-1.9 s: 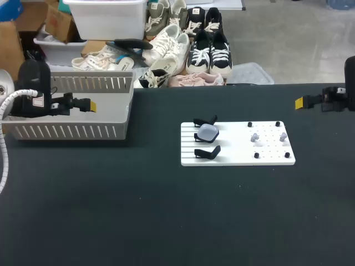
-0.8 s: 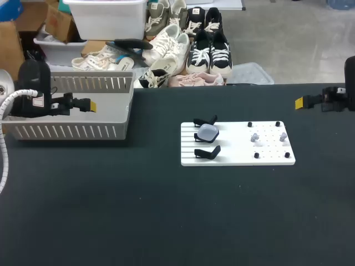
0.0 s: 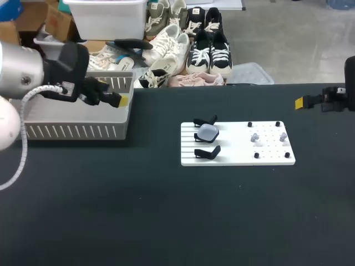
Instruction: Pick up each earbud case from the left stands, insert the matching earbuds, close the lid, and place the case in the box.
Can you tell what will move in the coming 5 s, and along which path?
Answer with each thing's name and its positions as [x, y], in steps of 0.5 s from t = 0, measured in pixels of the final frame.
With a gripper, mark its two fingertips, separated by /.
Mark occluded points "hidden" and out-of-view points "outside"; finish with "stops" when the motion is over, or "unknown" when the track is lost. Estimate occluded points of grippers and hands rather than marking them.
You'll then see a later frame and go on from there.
robot's left gripper: [107, 88]/[126, 101] [146, 93]/[152, 116] [167, 104]/[169, 126] [182, 114]/[182, 136] [190, 121]/[190, 137] [195, 122]/[196, 140] [201, 124]/[203, 140] [202, 124]/[204, 138] [202, 126]/[203, 138] [203, 127]/[204, 139] [204, 130]/[204, 136]

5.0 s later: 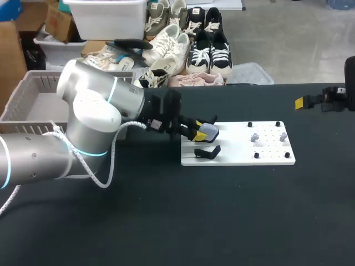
lavender earbud case: [208, 132] [206, 124] [207, 119] [207, 126] [207, 126] [212, 126] [221, 125] [225, 126] [227, 129] stops
robot's left gripper: [204, 130]/[204, 136] [203, 123]/[203, 129] [205, 116]/[205, 124] [204, 124]/[204, 132] [203, 125]/[204, 132] [206, 124]/[206, 132] [218, 123]/[218, 131] [222, 124]/[222, 132] [224, 127]/[224, 135] stops
robot's right gripper: [298, 105]/[322, 107] [298, 105]/[322, 107] [298, 105]/[322, 107] [298, 105]/[322, 107] [298, 105]/[322, 107] [291, 105]/[314, 103] [284, 116]/[306, 108] [269, 123]/[291, 111] [259, 132]/[282, 119] [248, 136]/[270, 121] [236, 136]/[259, 120]

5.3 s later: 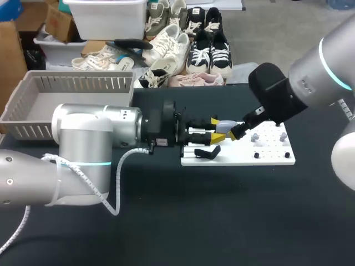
robot's right gripper: [232, 136]/[256, 121] [231, 134]/[255, 120] [231, 133]/[255, 119] [230, 121]/[255, 107] [260, 120]/[287, 101] [272, 133]/[301, 114] [272, 134]/[300, 118] [278, 136]/[293, 127] [279, 138]/[292, 131] [280, 139]/[292, 133] [281, 140]/[291, 134]

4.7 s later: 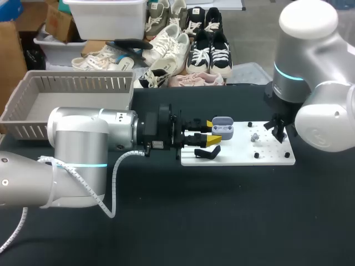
lavender earbud: [283, 136] [283, 136] hidden hidden hidden hidden hidden hidden [284, 131] [291, 132] [296, 132]
robot's right gripper: [281, 139]/[293, 134] [281, 140]/[290, 135] [283, 140]/[288, 137] [283, 138]/[287, 135] [285, 132]/[290, 129] [277, 130]/[282, 127] [277, 128]/[282, 125] [280, 136]/[286, 135] [281, 135]/[288, 135] [290, 137]/[297, 138] [294, 133]/[300, 135]

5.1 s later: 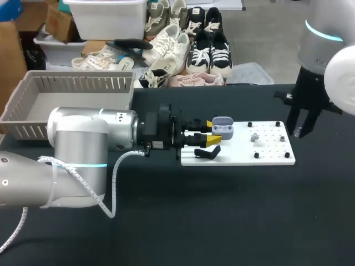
lavender earbud: [297, 132] [280, 121] [256, 118] [233, 117] [229, 119] [225, 121] [225, 122] [226, 123] [226, 125] [227, 129] [227, 129]
robot's right gripper: [294, 133]/[300, 135] [277, 123]/[284, 124] [251, 120]/[257, 121] [229, 121]/[236, 122] [225, 123]/[231, 124] [224, 124]/[230, 125] [224, 126]/[230, 127] [225, 127]/[231, 128] [225, 129]/[231, 130] [220, 127]/[232, 129] [232, 114]/[245, 118]

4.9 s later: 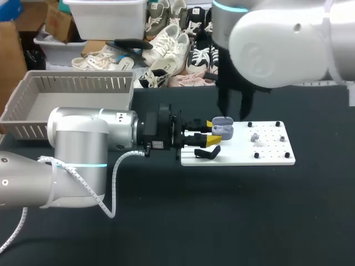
robot's right gripper: [228, 117]/[240, 120] [252, 113]/[269, 117] [257, 122]/[282, 130] [256, 131]/[274, 136] [253, 134]/[268, 138] [253, 134]/[266, 138] [252, 135]/[265, 139] [252, 136]/[263, 139] [253, 137]/[263, 140] [255, 138]/[259, 139] [254, 138]/[259, 139]

